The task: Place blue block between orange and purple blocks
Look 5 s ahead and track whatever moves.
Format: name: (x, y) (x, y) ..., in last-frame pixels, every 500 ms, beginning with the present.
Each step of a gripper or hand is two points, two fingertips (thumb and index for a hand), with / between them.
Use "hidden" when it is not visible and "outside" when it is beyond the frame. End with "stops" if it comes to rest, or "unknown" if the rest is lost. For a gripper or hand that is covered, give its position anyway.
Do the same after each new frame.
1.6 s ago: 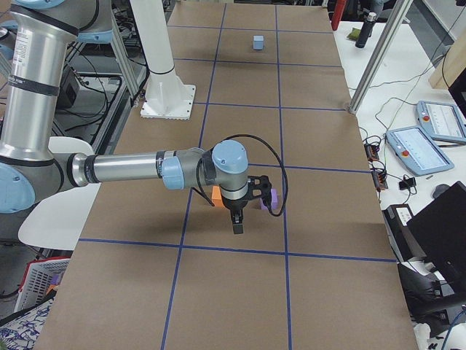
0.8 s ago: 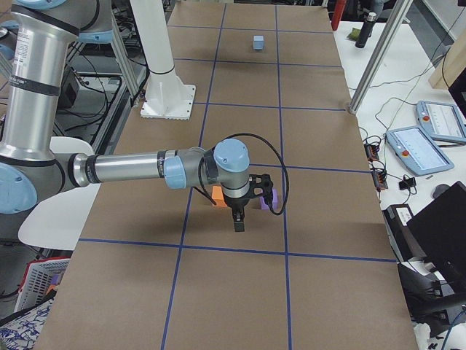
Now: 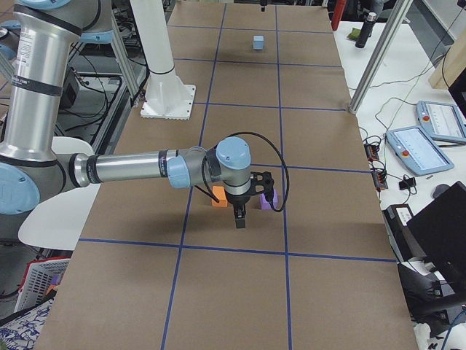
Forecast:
light blue block: (258, 42) (258, 42) (258, 42) (260, 43) (263, 43) (265, 45) (258, 69) (254, 83) (251, 93) (248, 101) hidden
teach pendant tablet: (443, 121) (443, 121) (443, 120) (443, 120) (443, 121) (442, 121) (431, 116) (422, 113) (413, 110) (405, 109) (404, 109)
left gripper: (240, 227)/(240, 222) (240, 227)/(240, 222) (240, 227)/(240, 222) (240, 227)/(240, 222) (240, 227)/(240, 222) (240, 227)/(240, 222) (240, 227)/(240, 222) (240, 227)/(240, 222) (241, 227)/(241, 222) (243, 220)/(243, 215) (253, 188)/(253, 183)
right gripper: (263, 12)/(263, 9) (259, 27)/(259, 24) (255, 42)/(256, 37) (257, 45)/(257, 40) (261, 46)/(261, 41) (264, 49)/(264, 43) (258, 73)/(258, 66) (255, 86)/(255, 79) (254, 93)/(254, 88) (255, 91)/(255, 86) (261, 57)/(261, 53)
human hand: outside outside (440, 149)/(437, 142) (445, 143)/(439, 137) (454, 132)/(448, 126) (462, 121)/(455, 116) (452, 117)/(446, 110) (443, 115)/(437, 107) (434, 114)/(429, 106) (427, 113)/(422, 105) outside

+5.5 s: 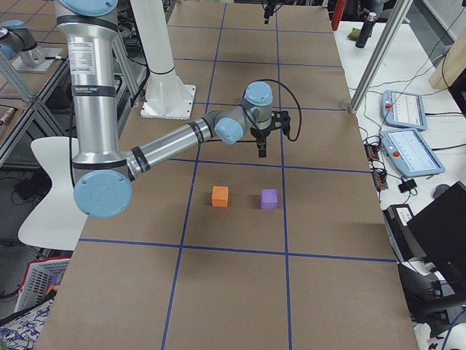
light blue block: hidden hidden (248, 101) (248, 101) (248, 101) (252, 112) (256, 124) (261, 137) (255, 163) (249, 191) (246, 195)
left gripper: (262, 157)/(262, 152) (256, 130)/(256, 126) (250, 104)/(250, 99) (248, 102)/(249, 96) (248, 106)/(248, 99) (251, 118)/(252, 110) (255, 131)/(256, 123) (259, 144)/(260, 135) (252, 171)/(254, 162) (243, 200)/(246, 190) (240, 204)/(242, 195)

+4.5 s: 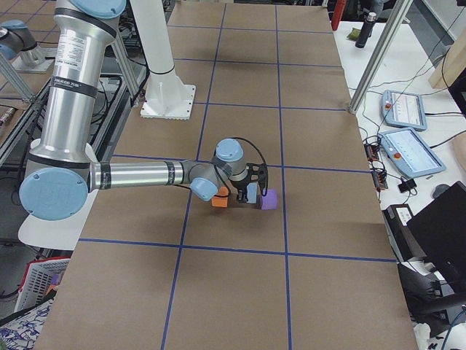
left gripper: (242, 201)/(245, 192) (240, 204)/(242, 195) (240, 207)/(241, 197) (242, 212)/(242, 203) (238, 232)/(238, 225) (233, 243)/(233, 237) stops

